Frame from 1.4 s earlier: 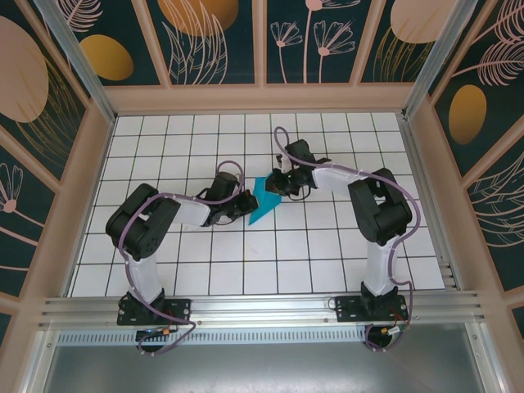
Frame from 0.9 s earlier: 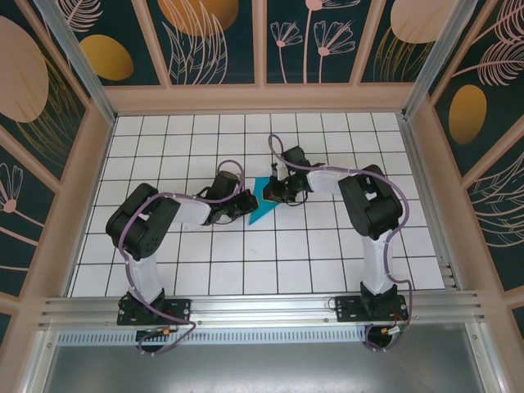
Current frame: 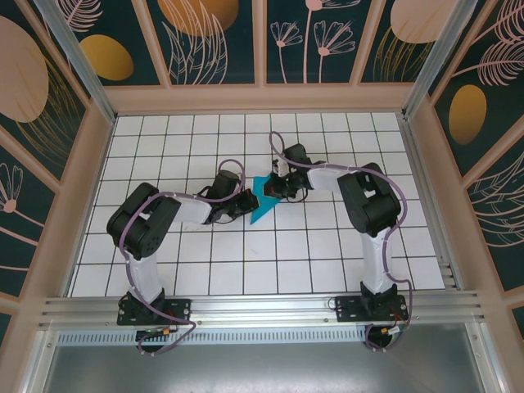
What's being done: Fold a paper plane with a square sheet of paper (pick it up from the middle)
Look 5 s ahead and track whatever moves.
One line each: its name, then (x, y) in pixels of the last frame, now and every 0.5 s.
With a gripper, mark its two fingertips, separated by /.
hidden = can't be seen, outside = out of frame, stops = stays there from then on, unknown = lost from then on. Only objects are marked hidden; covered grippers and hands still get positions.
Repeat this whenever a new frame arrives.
robot's right gripper: (264, 194)/(264, 194) (265, 191)/(266, 191) (280, 170)/(280, 170) (267, 184)/(267, 184) (264, 192)/(265, 192) stops

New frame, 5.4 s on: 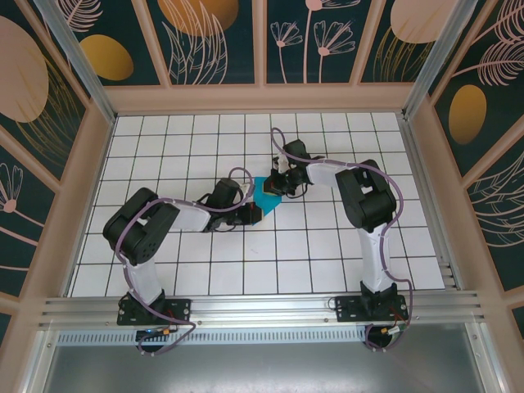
robot's left gripper: (262, 216)/(262, 216) (260, 223)/(260, 223) (266, 199)/(266, 199) (263, 205)/(263, 205) (262, 210)/(262, 210) (258, 222)/(258, 222) (261, 209)/(261, 208) (257, 212)/(258, 212) stops

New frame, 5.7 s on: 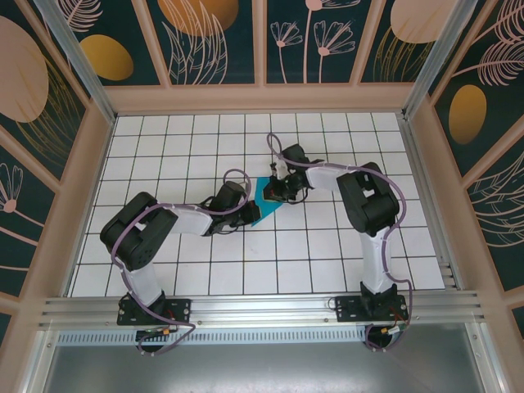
blue folded paper: (267, 196) (267, 196) (267, 197) (267, 198) (267, 198) (266, 198) (268, 185) (268, 173) (266, 171) (266, 172) (249, 172)
robot's left gripper: (258, 215)/(258, 215) (258, 215)/(259, 215) (256, 206)/(264, 205) (234, 193)/(253, 187) (224, 193)/(247, 184) (222, 194)/(244, 184) (229, 195)/(248, 185) (250, 184)/(260, 175) (255, 186)/(261, 177) (258, 180)/(260, 178) (252, 180)/(252, 180)
robot's right gripper: (265, 198)/(265, 199) (278, 174)/(278, 174) (284, 172)/(293, 176) (272, 186)/(279, 190) (268, 189)/(274, 193) (264, 190)/(268, 193) (267, 188)/(268, 188) (269, 167)/(269, 167) (267, 166)/(267, 166) (267, 167)/(267, 167) (278, 165)/(287, 171)

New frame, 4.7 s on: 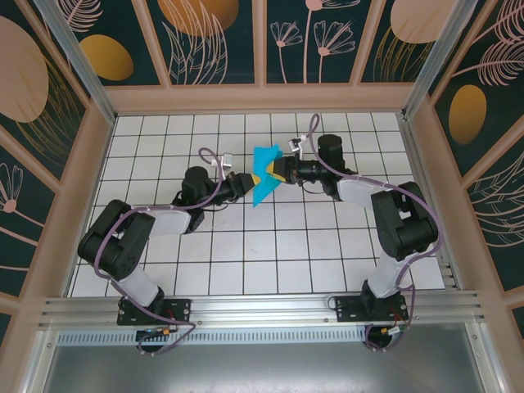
blue folded paper: (266, 173) (237, 172) hidden (235, 184) (237, 183) (237, 185) (243, 190) (252, 196) stops
robot's left gripper: (259, 180)/(259, 180) (239, 174)/(239, 173) (221, 180)/(221, 180) (237, 184)/(247, 183) (208, 175)/(230, 166) (186, 187)/(210, 174) (187, 185)/(211, 171) (194, 185)/(216, 172) (210, 188)/(228, 174) (218, 195)/(233, 181) (231, 206)/(245, 193)
robot's right gripper: (267, 169)/(268, 171) (289, 161)/(301, 168) (300, 168)/(315, 177) (303, 170)/(316, 179) (260, 185)/(268, 188) (232, 192)/(238, 193) (241, 204)/(248, 203) (258, 207)/(266, 205) (254, 196)/(261, 198) (259, 199)/(266, 201) (264, 201)/(271, 204)

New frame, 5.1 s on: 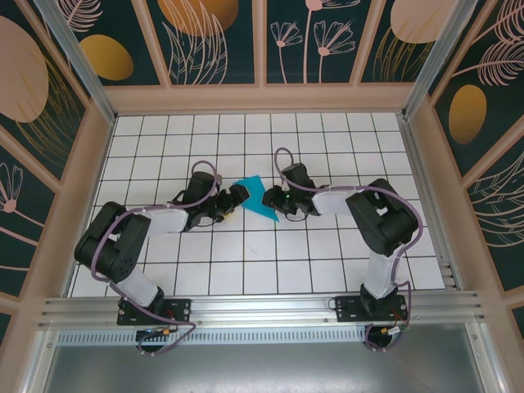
robot's left gripper: (234, 208)/(248, 196) (241, 207)/(254, 195) (245, 207)/(256, 196) (251, 204)/(254, 201) (252, 203)/(252, 202) (252, 203)/(252, 202) (252, 202)/(253, 201) (249, 202)/(253, 198) (250, 202)/(252, 200) (248, 201)/(252, 197) (223, 182)/(231, 174)
robot's right gripper: (264, 201)/(271, 204) (265, 201)/(271, 204) (266, 201)/(271, 204) (263, 199)/(273, 202) (266, 203)/(278, 197) (259, 213)/(267, 201) (259, 212)/(263, 205) (261, 209)/(262, 207) (260, 210)/(263, 206) (257, 204)/(257, 204) (258, 202)/(258, 201)

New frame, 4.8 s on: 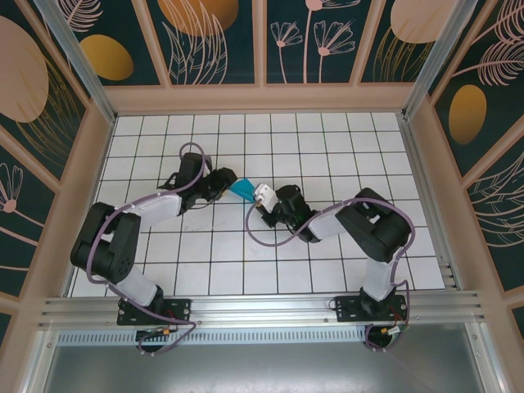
blue folded paper: (250, 195) (249, 195) (251, 198) (255, 197) (258, 198) (260, 199) stops
robot's left gripper: (230, 186)/(236, 179) (222, 192)/(230, 183) (228, 198)/(235, 191) (242, 199)/(247, 195) (251, 198)/(255, 195) (256, 199)/(259, 196) (258, 199)/(260, 197) (256, 202)/(258, 200) (256, 202)/(258, 200) (256, 201)/(259, 199) (259, 197)/(263, 194)
robot's right gripper: (258, 203)/(259, 202) (252, 198)/(253, 198) (254, 203)/(255, 203) (259, 202)/(259, 202) (264, 203)/(265, 203) (265, 206)/(265, 206) (265, 207)/(265, 207) (264, 207)/(265, 207) (267, 208)/(269, 209) stops

